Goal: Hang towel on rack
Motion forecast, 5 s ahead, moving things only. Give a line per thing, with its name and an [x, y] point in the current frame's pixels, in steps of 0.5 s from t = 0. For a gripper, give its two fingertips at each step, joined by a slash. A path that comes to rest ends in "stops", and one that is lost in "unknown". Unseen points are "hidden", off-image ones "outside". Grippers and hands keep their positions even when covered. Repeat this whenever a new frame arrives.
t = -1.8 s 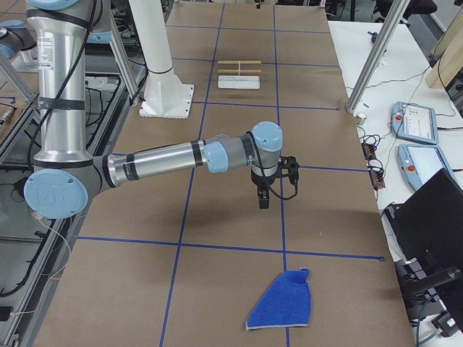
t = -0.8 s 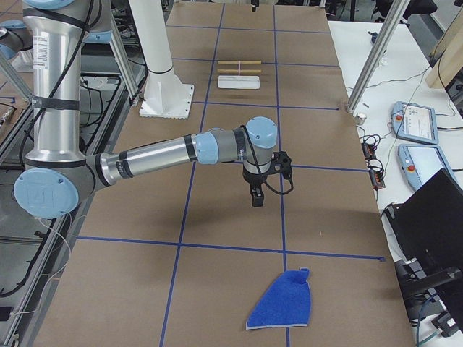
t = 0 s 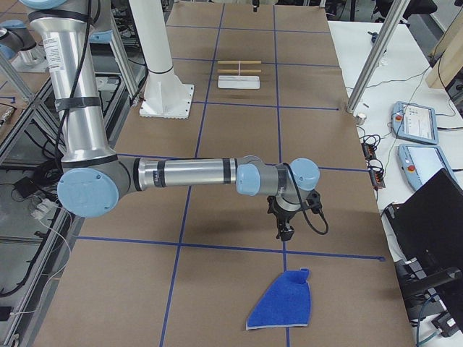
blue towel: [285, 303] [285, 303] [285, 303] [285, 303] [289, 287] [298, 248] [307, 208] [300, 161] [290, 112] [282, 68] [281, 62]
robot's left gripper: [255, 10]/[253, 14] [255, 10]/[253, 14] [255, 10]/[253, 14] [255, 10]/[253, 14] [255, 10]/[253, 14] [256, 10]/[254, 14] [264, 10]/[264, 14] [273, 18]/[277, 21] [269, 32]/[279, 34] [265, 44]/[280, 43] [261, 50]/[277, 48]
robot's right gripper: [270, 214]/[278, 237] [292, 243]/[301, 265] [292, 253]/[299, 273] [291, 263]/[298, 280] [292, 272]/[298, 283] [309, 264]/[310, 265] [317, 199]/[318, 199] [293, 125]/[293, 125] [284, 79]/[284, 79] [289, 52]/[288, 52] [289, 43]/[288, 44]

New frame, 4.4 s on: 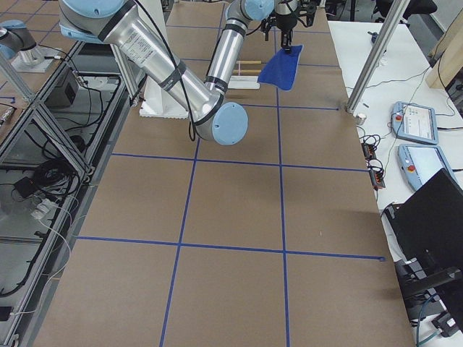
blue towel: [282, 69] [281, 63] [281, 57] [280, 52] [279, 49] [279, 48] [279, 46] [278, 45] [275, 54] [272, 60] [270, 62]
robot's left gripper: [266, 43]/[280, 42] [261, 50]/[277, 48] [258, 52]/[274, 51] [258, 52]/[275, 50] [259, 52]/[276, 49] [259, 51]/[276, 48] [259, 51]/[274, 48] [266, 52]/[268, 52] [271, 52]/[271, 52] [274, 50]/[274, 49] [270, 45]/[270, 45]
robot's right gripper: [288, 54]/[288, 54] [289, 44]/[289, 44] [286, 40]/[286, 41] [285, 36]/[285, 36] [284, 34]/[284, 35] [283, 30]/[283, 31] [283, 28]/[283, 28] [283, 28]/[283, 29] [279, 35]/[278, 40] [267, 48]/[263, 65] [267, 55]/[262, 72]

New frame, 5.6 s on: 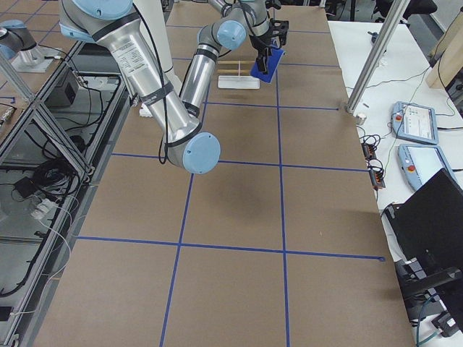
blue towel: [267, 65] [256, 68] [246, 70] [238, 72] [240, 70] [242, 68] [244, 67] [246, 67] stops
robot's left gripper: [270, 47]/[270, 47] [272, 45]/[272, 45] [254, 53]/[254, 53] [240, 60]/[240, 60] [242, 59]/[242, 59] [250, 54]/[250, 54] [256, 49]/[256, 49] [258, 51]/[258, 51] [258, 52]/[258, 52] [256, 54]/[261, 45] [268, 44]/[272, 37]
robot's right gripper: [269, 57]/[266, 74] [270, 58]/[267, 75] [270, 62]/[267, 78] [269, 66]/[266, 82] [270, 66]/[266, 83] [271, 66]/[267, 83] [271, 66]/[267, 82] [271, 66]/[268, 83] [272, 67]/[268, 84] [272, 69]/[268, 86] [276, 85]/[273, 101]

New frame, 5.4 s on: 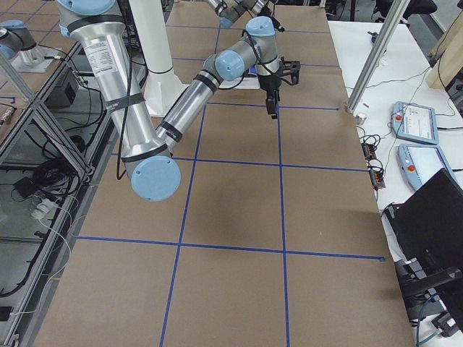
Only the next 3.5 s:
robot's left gripper: [279, 32]/[282, 33] [290, 11]/[289, 20] outside/[285, 6] outside/[274, 2] outside/[267, 4] stops
robot's right gripper: [277, 102]/[275, 118] [278, 125]/[277, 143] [290, 160]/[292, 181] [285, 184]/[288, 207] [286, 177]/[290, 200] [285, 176]/[289, 200] [283, 175]/[287, 198] [279, 170]/[283, 193]

